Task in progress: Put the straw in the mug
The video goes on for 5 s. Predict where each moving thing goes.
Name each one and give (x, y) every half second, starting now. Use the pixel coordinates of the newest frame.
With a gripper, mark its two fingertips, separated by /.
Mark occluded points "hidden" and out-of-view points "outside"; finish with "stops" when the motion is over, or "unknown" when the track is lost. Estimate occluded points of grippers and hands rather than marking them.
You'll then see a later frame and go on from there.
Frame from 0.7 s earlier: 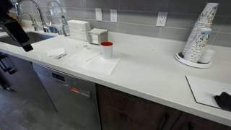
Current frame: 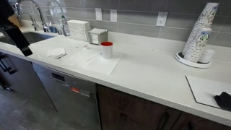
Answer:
gripper: (31, 55)/(19, 45) (47, 47)/(40, 41) (69, 49)/(62, 47) (82, 49)/(75, 47) (84, 49)/(76, 47) (86, 49)/(79, 46) (91, 52)/(85, 50) (95, 55)/(90, 52) (95, 56)/(93, 55) (96, 57)/(94, 56) (95, 56)/(95, 56)

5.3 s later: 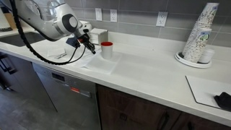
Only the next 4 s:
white straw: (93, 54) (98, 42) (104, 29) (110, 26) (110, 33) (111, 37) (111, 43) (110, 45) (110, 45)
gripper: (95, 53)/(95, 53) (95, 42)/(95, 41) (106, 29)/(106, 29) (113, 28)/(112, 28) (113, 34)/(113, 34) (114, 37)/(114, 37) (113, 37)/(110, 35) (105, 34)/(100, 32) (94, 42)/(87, 41)

